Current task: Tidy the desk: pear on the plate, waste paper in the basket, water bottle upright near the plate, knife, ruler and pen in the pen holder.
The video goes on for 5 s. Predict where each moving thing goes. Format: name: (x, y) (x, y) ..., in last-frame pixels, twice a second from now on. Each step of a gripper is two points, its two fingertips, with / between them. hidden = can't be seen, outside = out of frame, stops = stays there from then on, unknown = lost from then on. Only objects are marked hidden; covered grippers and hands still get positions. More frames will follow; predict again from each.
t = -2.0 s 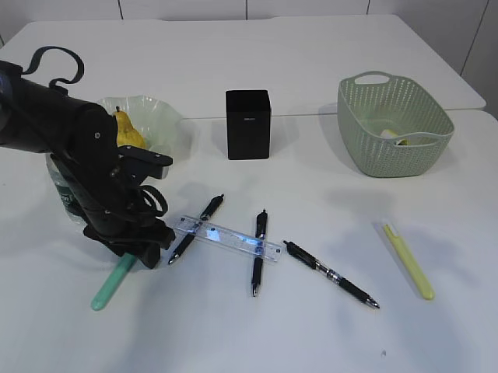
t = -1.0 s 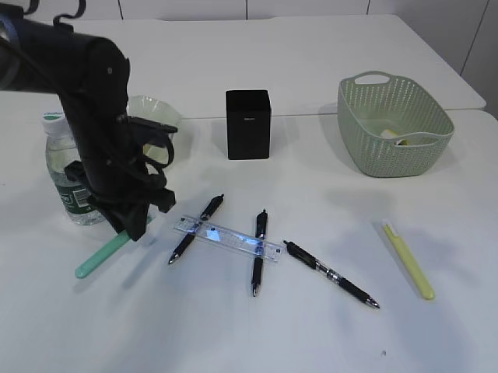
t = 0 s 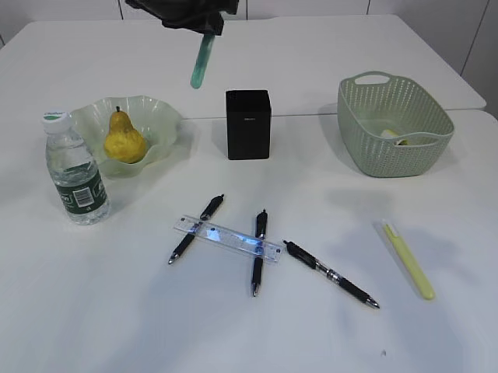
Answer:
green utility knife: (205, 47) (221, 48) (237, 48) (253, 48) (252, 57) (249, 63) (245, 71) (243, 73) (242, 83) (241, 91) (243, 102)
robot's left gripper: (206, 27)/(213, 27) (242, 23)/(248, 23) (252, 31)/(258, 32) (252, 31)/(259, 32) (252, 40)/(258, 41) (251, 49)/(257, 49) (244, 54)/(250, 55) (243, 55)/(249, 56) (241, 67)/(247, 67) (242, 81)/(248, 81) (240, 81)/(247, 82)

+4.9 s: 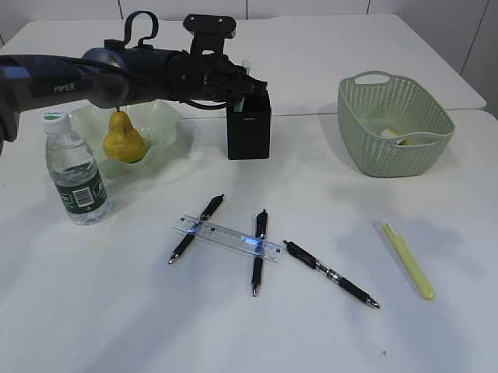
green utility knife: (240, 99) (254, 118) stops
robot's left gripper: (240, 82)/(247, 82) (235, 82)/(247, 83) (218, 58)/(231, 59) outside outside outside stops
robot's right gripper: outside outside outside outside (470, 162)/outside (416, 194)/(454, 199) (379, 220)/(413, 218) (386, 235)/(420, 232) (385, 244)/(419, 241) (390, 243)/(424, 239) (389, 242)/(423, 238)

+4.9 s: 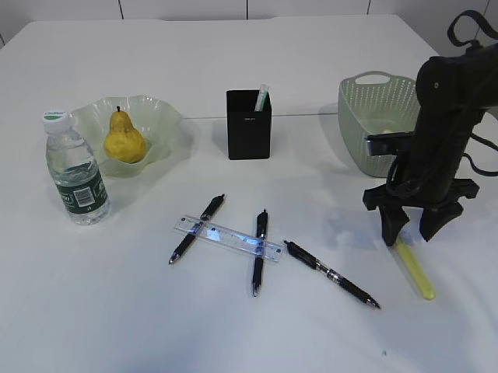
yellow utility knife: (408, 260) (408, 260) (408, 260) (411, 260) (406, 245) (371, 185) (320, 107) (276, 57) (256, 49) (254, 70) (248, 89)
robot's right gripper: (389, 243)/(423, 238) (389, 242)/(423, 238) (388, 247)/(422, 243) (394, 245)/(417, 243) (400, 245)/(411, 243) (372, 192)/(383, 192) (318, 99)/(327, 100) (267, 31)/(275, 32) (256, 26)/(264, 25) (252, 54)/(260, 53) (244, 78)/(252, 77)

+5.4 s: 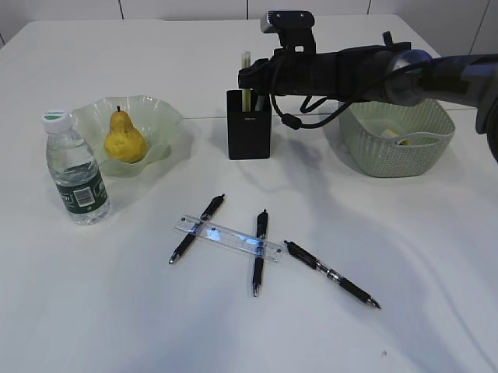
yellow utility knife: (246, 91) (247, 102) (248, 112) (248, 117) hidden hidden hidden hidden hidden hidden hidden
robot's right gripper: (243, 79)/(250, 77) (234, 81)/(250, 78) (228, 92)/(246, 88) (251, 84)/(270, 78) (282, 104)/(304, 99) (209, 145)/(237, 127) (222, 200)/(249, 177) (237, 238)/(259, 211) (231, 240)/(250, 209) (225, 238)/(243, 207) (227, 253)/(244, 222)

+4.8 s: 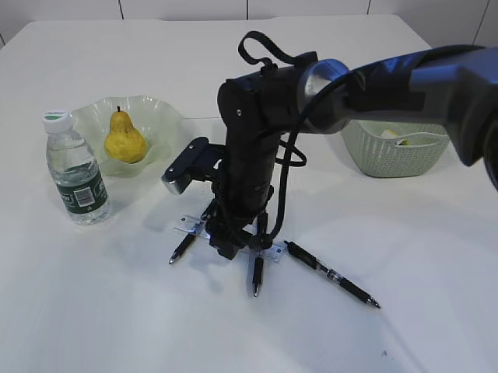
clear plastic ruler: (228, 238) (228, 238) (229, 237) (229, 236) (230, 236) (233, 236) (221, 217) (200, 180) (193, 103) (210, 40) (223, 40)
robot's right gripper: (228, 252)/(244, 221) (226, 251)/(242, 220) (228, 256)/(243, 225) (230, 253)/(243, 226) (235, 246)/(243, 229) (240, 249)/(248, 232) (221, 226)/(231, 211) (200, 192)/(213, 178) (195, 109)/(211, 99) (209, 51)/(225, 43) (235, 41)/(251, 33)

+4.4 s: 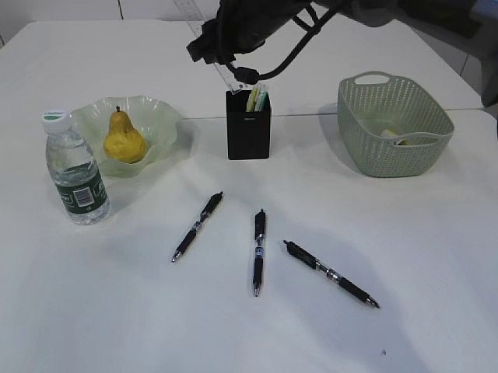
clear plastic ruler: (209, 40) (221, 40) (234, 39) (243, 43) (240, 60) (240, 65) (240, 72) (239, 80) (240, 100) (242, 113) (242, 113)
robot's right gripper: (210, 58)/(226, 50) (231, 40)/(247, 32) (242, 51)/(258, 44) (238, 42)/(256, 38) (235, 66)/(252, 62) (235, 69)/(252, 66) (236, 83)/(251, 79) (235, 82)/(252, 78) (233, 87)/(254, 82) (233, 76)/(254, 72) (240, 43)/(263, 38)

